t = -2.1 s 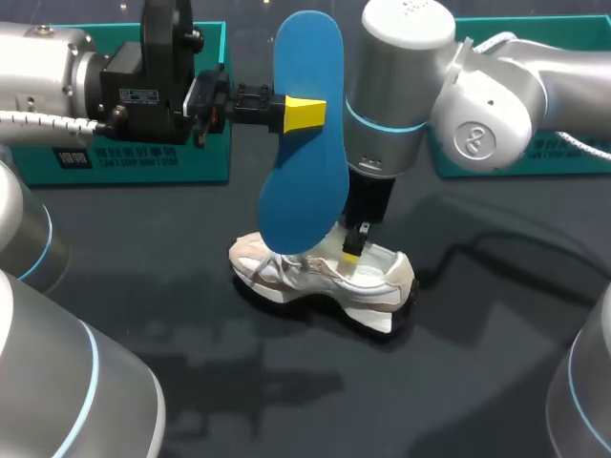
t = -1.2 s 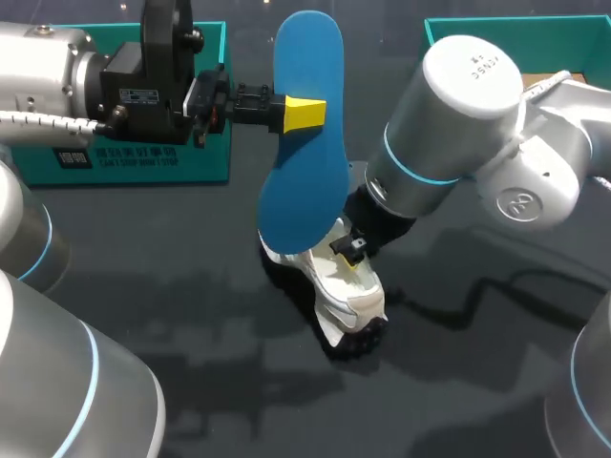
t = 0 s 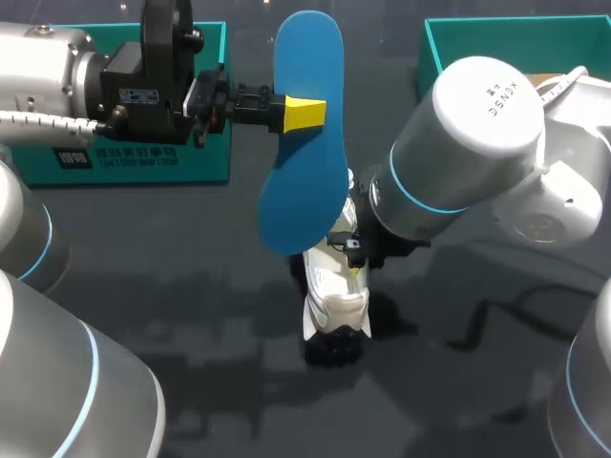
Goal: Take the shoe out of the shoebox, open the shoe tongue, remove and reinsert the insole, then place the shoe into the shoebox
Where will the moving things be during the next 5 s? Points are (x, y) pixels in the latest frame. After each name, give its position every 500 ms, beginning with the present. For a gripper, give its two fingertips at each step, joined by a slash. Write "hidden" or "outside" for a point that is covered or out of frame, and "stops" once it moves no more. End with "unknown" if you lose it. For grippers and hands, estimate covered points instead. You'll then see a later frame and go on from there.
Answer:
white sneaker: (331, 260) (332, 272) (331, 277) stops
blue and black insole: (305, 135) (305, 135) (305, 135) (305, 135) (305, 135) (305, 135) (309, 117) (309, 123) (313, 135) (316, 146) (324, 145)
robot's left gripper: (324, 110)/(324, 112) (324, 110)/(324, 112) (324, 110)/(324, 112) (324, 110)/(324, 112) (324, 110)/(324, 112) (324, 110)/(324, 112) (326, 103)/(326, 106) (325, 127)/(325, 131) (320, 142)/(320, 147) (328, 169)/(327, 171) (332, 171)/(331, 174)
robot's right gripper: (353, 269)/(355, 269) (355, 280)/(357, 280) (348, 286)/(358, 286) (338, 268)/(380, 274) (349, 251)/(392, 260) (363, 225)/(407, 241) (375, 190)/(408, 215) (385, 172)/(411, 203) (389, 158)/(409, 192) (401, 129)/(409, 171) (394, 123)/(403, 166)

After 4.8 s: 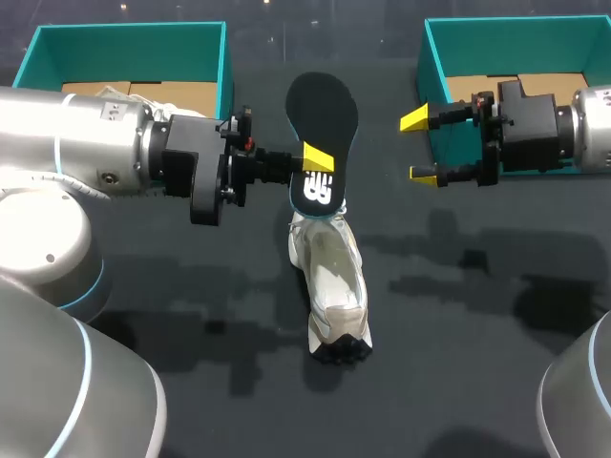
blue and black insole: (321, 143) (332, 148) (338, 152) (337, 157) (337, 160) (336, 158) (346, 170) stops
robot's left gripper: (332, 169)/(331, 172) (339, 171)/(339, 174) (350, 176)/(349, 178) (351, 182)/(351, 184) (353, 186)/(353, 188) (354, 186)/(352, 192) (314, 162)/(297, 197) (267, 138)/(241, 175) (292, 66)/(247, 106) (344, 34)/(285, 62) (404, 59)/(338, 72)
robot's right gripper: (400, 129)/(409, 171) (368, 121)/(377, 164) (347, 132)/(350, 170) (344, 145)/(345, 163) (342, 153)/(342, 162) (340, 157)/(340, 160) (349, 168)/(349, 170) stops

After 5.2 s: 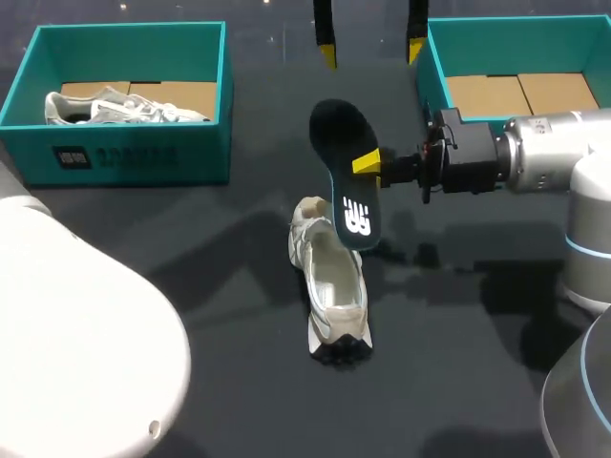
robot's left gripper: (403, 62)/(337, 67) (375, 74)/(310, 82) (331, 86)/(268, 107) (306, 93)/(254, 129) (295, 99)/(258, 145) (287, 109)/(267, 155) (288, 117)/(285, 162) (309, 124)/(305, 168) (325, 121)/(319, 167) (345, 131)/(339, 163) (353, 144)/(348, 166)

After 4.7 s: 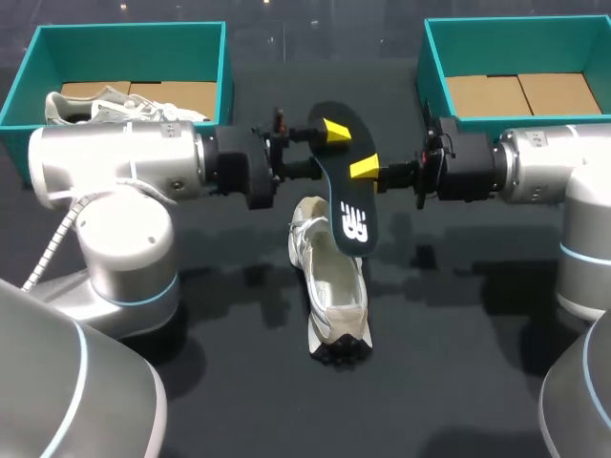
blue and black insole: (347, 177) (344, 178) (342, 179) (332, 187) (311, 207) (302, 233) (296, 260) (294, 269) (303, 293) (308, 313) (308, 318)
robot's left gripper: (348, 138)/(344, 161) (352, 149)/(348, 167) (351, 161)/(350, 164) (333, 165)/(332, 167) (313, 190)/(313, 193) (320, 218)/(319, 221) (307, 251)/(306, 255) (299, 254)/(298, 258) (315, 281)/(315, 285) (315, 312)/(315, 316) (316, 311)/(316, 315)
robot's right gripper: (350, 174)/(350, 176) (350, 175)/(350, 178) (351, 175)/(351, 179) (375, 170)/(372, 197) (385, 198)/(381, 211) (387, 220)/(380, 216) (388, 258)/(385, 236) (388, 253)/(384, 233) (405, 271)/(401, 236) (412, 309)/(411, 260) (400, 321)/(403, 269)

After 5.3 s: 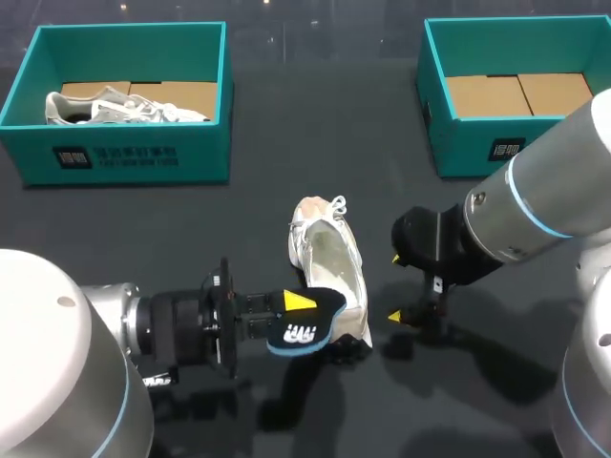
blue and black insole: (307, 321) (311, 309) (315, 298) (321, 287) (326, 282) (331, 280) (330, 280) (330, 280) (329, 281) (331, 284) (333, 285)
robot's left gripper: (315, 310)/(315, 314) (317, 297)/(317, 301) (320, 294)/(321, 297) (334, 290)/(334, 294) (338, 288)/(338, 291) (349, 287)/(349, 291) (341, 288)/(341, 292) (342, 285)/(342, 289) (337, 287)/(337, 290) (333, 284)/(334, 288) (334, 273)/(337, 293)
robot's right gripper: (393, 321)/(397, 270) (376, 317)/(379, 271) (372, 320)/(374, 275) stops

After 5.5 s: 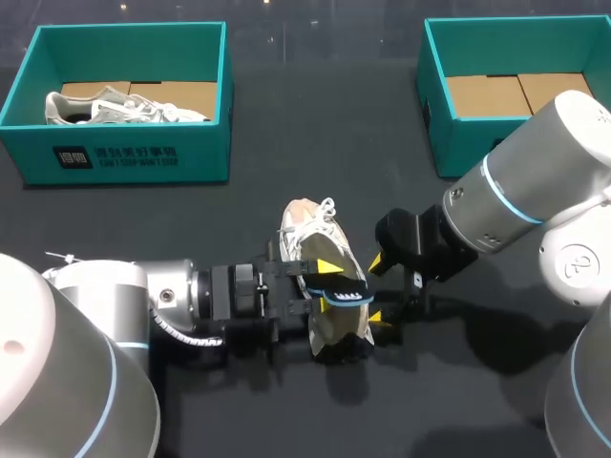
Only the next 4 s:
blue and black insole: (336, 287) (335, 283) (330, 273) (332, 269) (332, 268) (332, 268) stops
robot's left gripper: (341, 276)/(343, 297) (345, 291)/(345, 295) (336, 288)/(336, 291) (338, 280)/(339, 286) (346, 289)/(346, 293) (341, 284)/(341, 287) (345, 270)/(347, 295) (334, 289)/(334, 292) (345, 271)/(346, 295)

